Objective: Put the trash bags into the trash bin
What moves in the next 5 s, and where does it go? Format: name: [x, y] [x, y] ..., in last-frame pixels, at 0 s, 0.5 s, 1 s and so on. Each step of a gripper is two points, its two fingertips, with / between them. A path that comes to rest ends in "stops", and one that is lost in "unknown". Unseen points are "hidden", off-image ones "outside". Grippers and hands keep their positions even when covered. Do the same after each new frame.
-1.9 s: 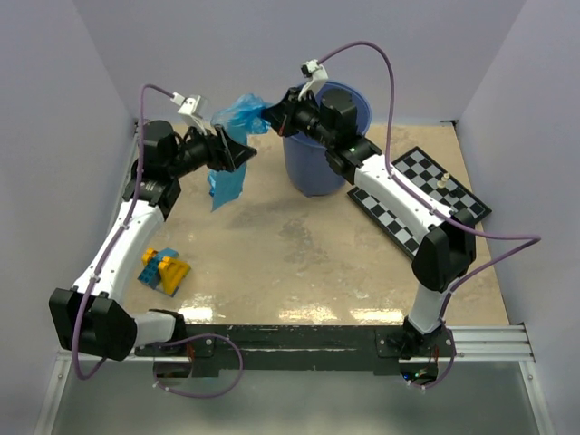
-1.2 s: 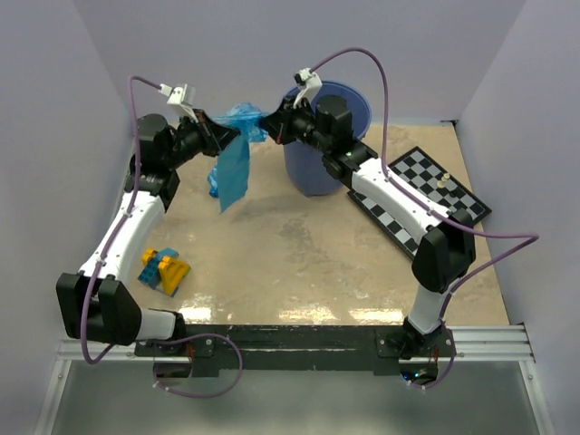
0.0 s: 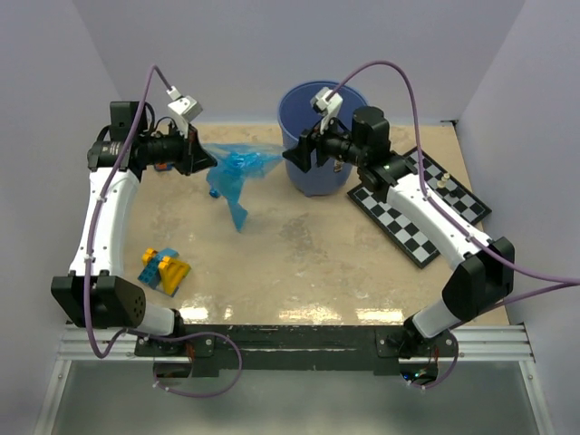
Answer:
unfolded blue trash bag: [238, 172] [230, 179] [231, 183] [221, 180] [248, 155] [260, 149] [257, 131] [260, 132] [267, 144] [273, 153] [270, 145]
robot's left gripper: [217, 162]/[217, 162] [218, 160]/[218, 160] [223, 166]/[223, 166] [218, 156]/[219, 157] [221, 149]/[235, 162] [248, 139]/[260, 147] [236, 123]/[236, 123] [208, 131]/[229, 146] [218, 187]/[235, 200] [248, 169]/[262, 179] [254, 129]/[254, 129]
robot's right gripper: [283, 154]/[298, 138] [250, 150]/[260, 129] [236, 158]/[240, 134] [240, 168]/[240, 168] [262, 98]/[262, 98] [269, 100]/[269, 100] [284, 99]/[284, 99] [277, 115]/[277, 115] [285, 102]/[285, 102] [289, 95]/[289, 95] [290, 110]/[290, 110]

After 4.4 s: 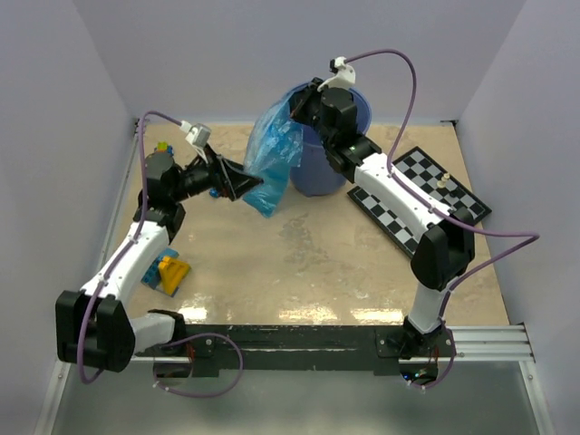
unfolded blue trash bag: [274, 154] [270, 146] [267, 138] [280, 154] [275, 151] [274, 154] [276, 159] [279, 169] [276, 172] [275, 167] [271, 167]
robot's left gripper: [248, 169]/[262, 179] [254, 129]/[254, 129] [216, 118]/[229, 128] [245, 151]/[255, 180] [198, 148]/[212, 175] [181, 156]/[195, 184] [188, 167]/[206, 196] [256, 144]/[275, 166] [274, 142]/[274, 142] [269, 134]/[269, 134] [269, 126]/[269, 126]
robot's right gripper: [289, 95]/[289, 95] [290, 110]/[290, 110] [301, 105]/[301, 105] [295, 109]/[295, 109] [301, 107]/[301, 107] [304, 112]/[304, 112] [302, 110]/[302, 110] [289, 119]/[289, 119] [271, 124]/[289, 119] [284, 128]/[298, 114] [257, 165]/[263, 156]

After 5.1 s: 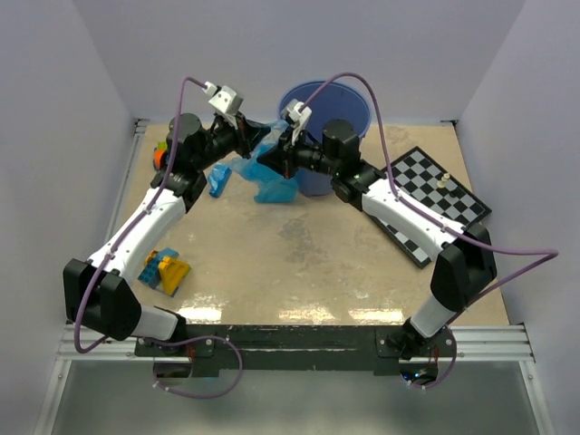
unfolded blue trash bag: [269, 168] [270, 166] [267, 166] [273, 172] [272, 172] [272, 170] [274, 163] [271, 170] [264, 167] [272, 154] [279, 142]
robot's left gripper: [269, 127]/[269, 127] [266, 126]/[266, 126] [261, 125]/[261, 125] [224, 126]/[247, 147] [231, 162]/[254, 174] [265, 140]/[268, 142] [262, 154]/[262, 154] [255, 159]/[255, 159] [237, 156]/[237, 156] [226, 158]/[226, 159] [238, 153]/[257, 163]
robot's right gripper: [259, 158]/[259, 158] [253, 155]/[263, 139] [251, 142]/[252, 141] [260, 130]/[260, 130] [260, 129]/[260, 129] [260, 129]/[260, 129] [288, 115]/[306, 87] [262, 159]/[267, 129] [264, 137]/[264, 137] [287, 116]/[287, 116] [289, 109]/[289, 109]

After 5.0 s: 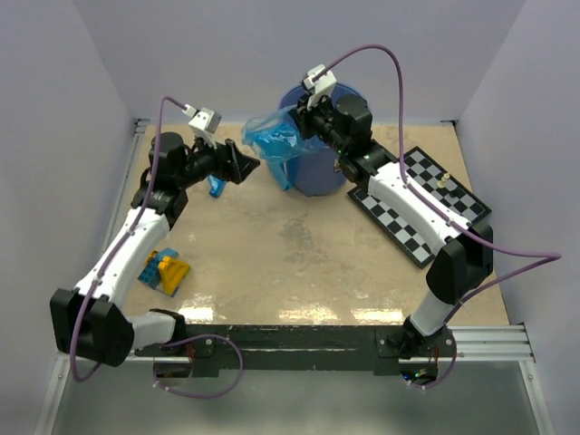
unfolded blue trash bag: [279, 141] [276, 138] [275, 139] [275, 153] [273, 164] [271, 165] [265, 159] [259, 151] [255, 147] [258, 152] [239, 167]
robot's left gripper: [239, 152]/[259, 161] [258, 145]/[258, 145] [237, 160]/[237, 160] [228, 192]/[228, 192] [219, 152]/[234, 168] [257, 143]/[271, 157] [269, 145]/[269, 145] [247, 130]/[247, 130] [247, 125]/[247, 125] [231, 133]/[231, 133] [221, 139]/[221, 139]
robot's right gripper: [289, 109]/[289, 109] [287, 108]/[287, 108] [297, 101]/[297, 101] [301, 102]/[301, 102] [281, 112]/[281, 112] [273, 111]/[273, 111] [268, 115]/[271, 113] [280, 125]/[302, 106] [257, 162]/[261, 157] [277, 138]/[277, 138] [289, 163]/[299, 150]

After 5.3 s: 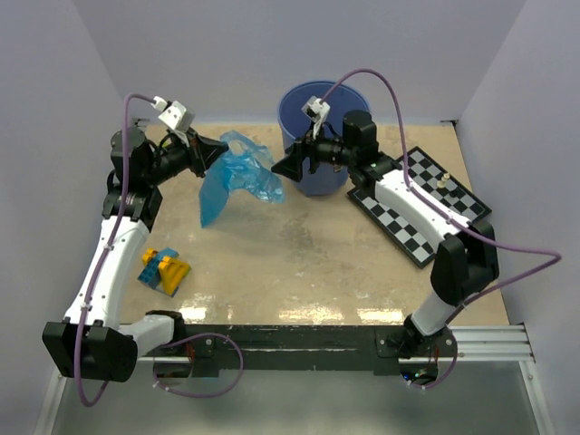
unfolded blue trash bag: [236, 176] [239, 173] [238, 170] [243, 161] [247, 166] [229, 179] [229, 177] [243, 165] [248, 140] [249, 120] [256, 124]
robot's left gripper: [227, 145]/[227, 145] [228, 144]/[228, 144] [218, 138]/[218, 138] [201, 153]/[201, 153] [193, 153]/[193, 153] [198, 141]/[198, 141] [208, 132]/[208, 132] [201, 123]/[215, 134] [213, 155]/[224, 162] [245, 143]/[255, 151] [247, 136]/[247, 136]
robot's right gripper: [273, 168]/[286, 152] [262, 165]/[273, 152] [261, 166]/[261, 166] [283, 132]/[283, 132] [305, 143]/[305, 143] [300, 178]/[308, 157] [234, 182]/[240, 150] [243, 151]/[243, 151] [259, 115]/[259, 115] [254, 115]/[254, 115] [264, 107]/[264, 107]

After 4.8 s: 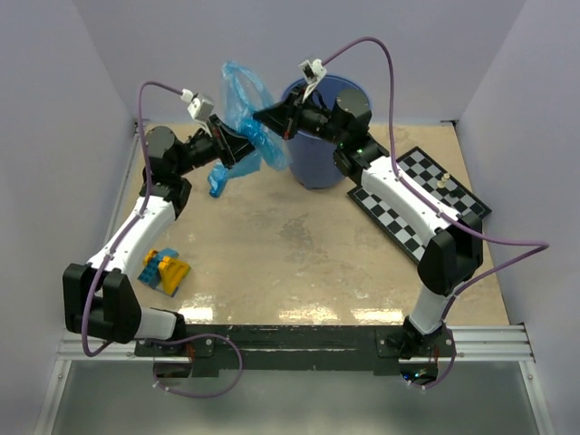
unfolded blue trash bag: [250, 121] [263, 127] [268, 142] [272, 152] [269, 158] [271, 157] [276, 151] [275, 154] [273, 156] [250, 157] [241, 163]
robot's left gripper: [262, 140]/[262, 140] [220, 135]/[220, 135] [212, 150]/[212, 150] [206, 162]/[218, 173] [214, 167]/[226, 186] [225, 171]/[237, 190] [238, 162]/[257, 185] [230, 160]/[248, 182] [251, 182]/[252, 184] [241, 168]/[241, 168] [241, 155]/[241, 155]
robot's right gripper: [255, 114]/[255, 114] [281, 110]/[281, 110] [304, 137]/[304, 137] [305, 133]/[305, 133] [290, 128]/[290, 128] [279, 121]/[279, 121] [272, 119]/[272, 119] [272, 120]/[272, 120] [271, 121]/[271, 121] [282, 138]/[298, 124] [258, 177]/[270, 163]

